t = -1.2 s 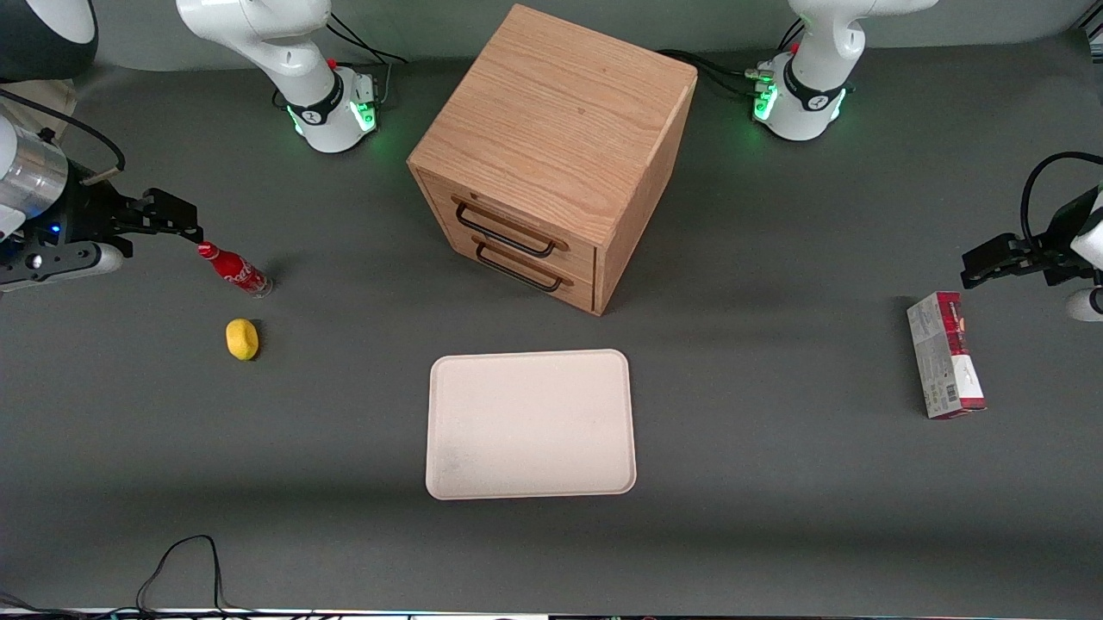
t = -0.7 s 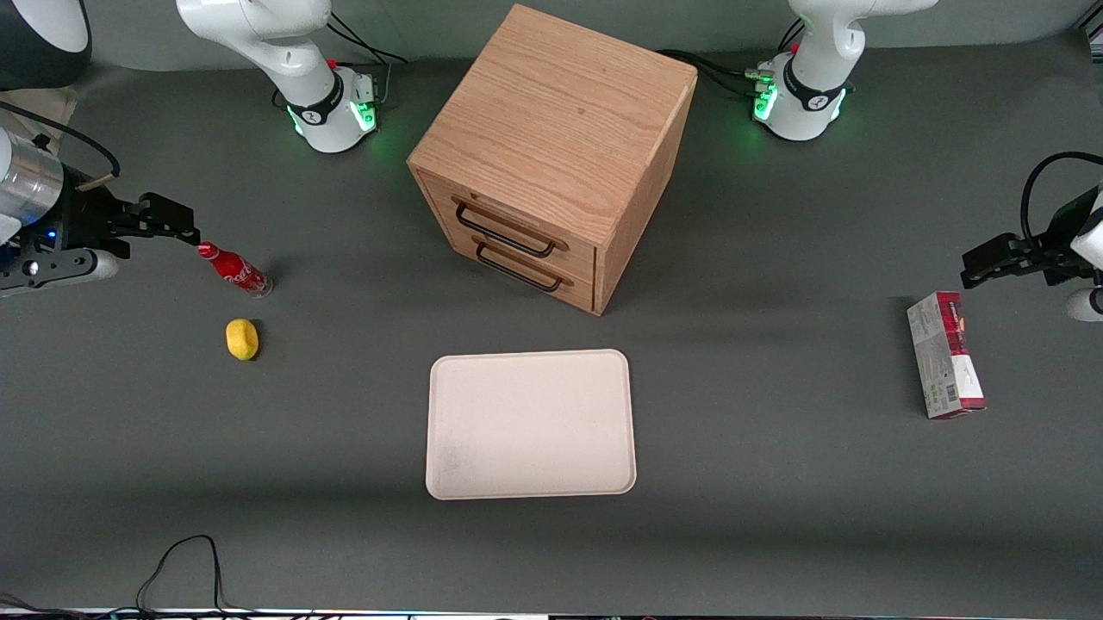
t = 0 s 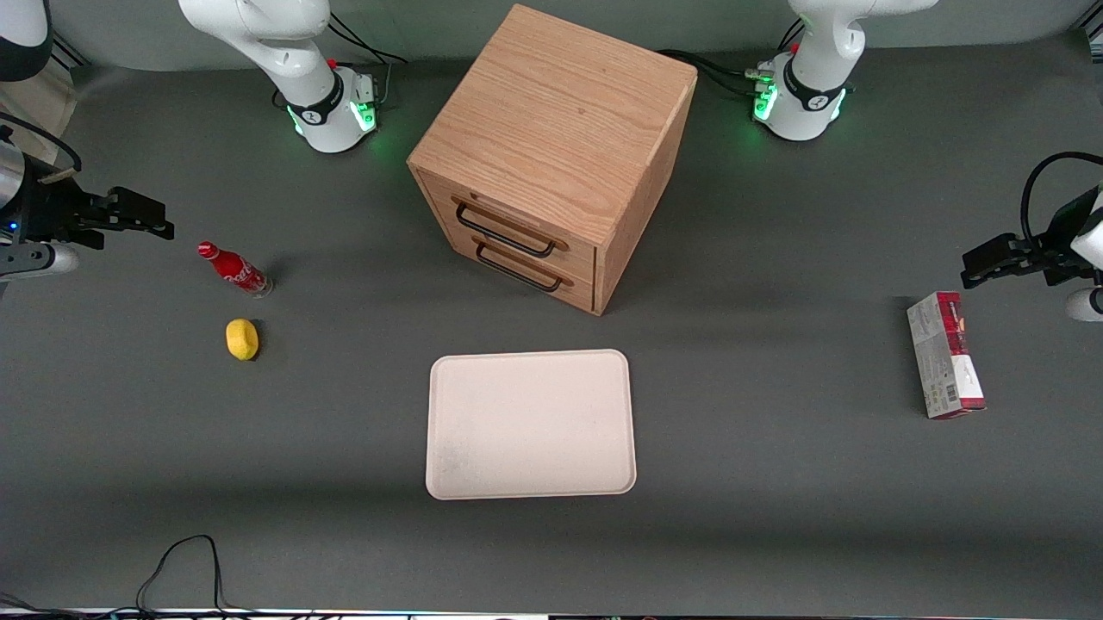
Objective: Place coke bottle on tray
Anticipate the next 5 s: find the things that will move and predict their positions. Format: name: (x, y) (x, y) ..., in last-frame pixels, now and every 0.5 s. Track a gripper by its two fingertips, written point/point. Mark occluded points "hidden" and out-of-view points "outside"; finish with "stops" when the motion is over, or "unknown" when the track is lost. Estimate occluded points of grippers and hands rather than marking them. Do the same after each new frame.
red coke bottle: (234, 270) (234, 270) (234, 270) (234, 270) (234, 270) (234, 270) (234, 270) (234, 270) (234, 270) (232, 266) (205, 261)
gripper: (107, 243)/(171, 233) (110, 243)/(174, 233) (94, 216)/(157, 208) (64, 185)/(120, 178) (108, 204)/(161, 196) (164, 236)/(212, 229) (185, 256)/(231, 249) (190, 256)/(234, 250) (203, 255)/(219, 253) (204, 253)/(219, 251) (176, 236)/(192, 234)

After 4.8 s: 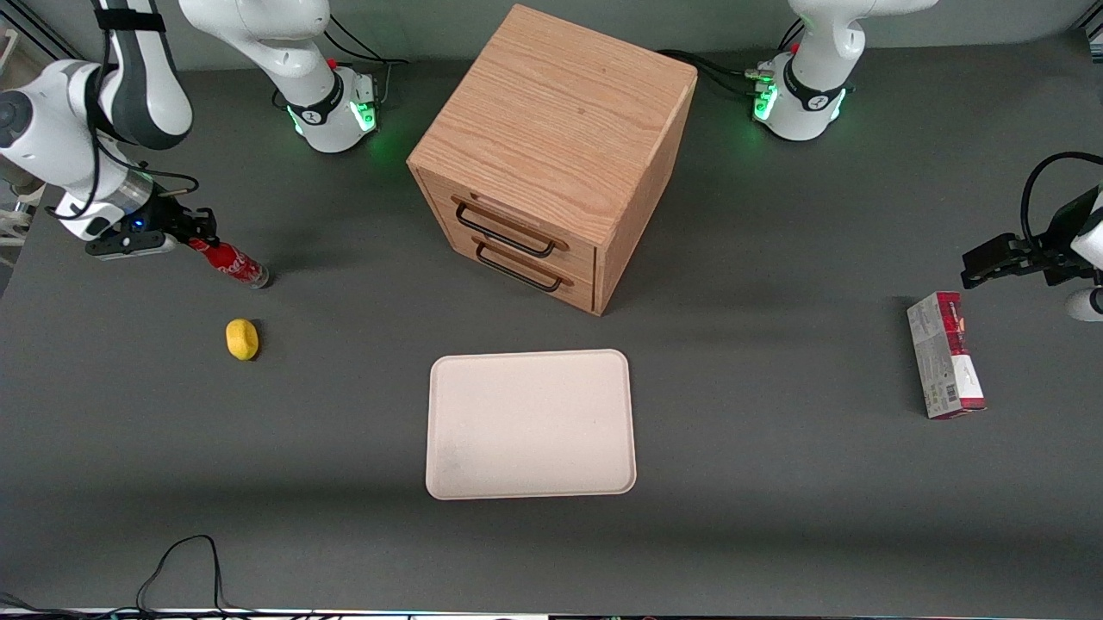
red coke bottle: (231, 262) (178, 261) (126, 260) (182, 293) (351, 371) (431, 417) (447, 437) stops
gripper: (200, 246)/(215, 244) (130, 224)/(149, 221) (61, 233)/(84, 230) (119, 264)/(142, 262) (323, 361)/(343, 364) (406, 407)/(423, 412) (431, 423)/(448, 427) (430, 426)/(448, 430) (411, 430)/(458, 441) (401, 433)/(452, 447) (347, 414)/(401, 428)

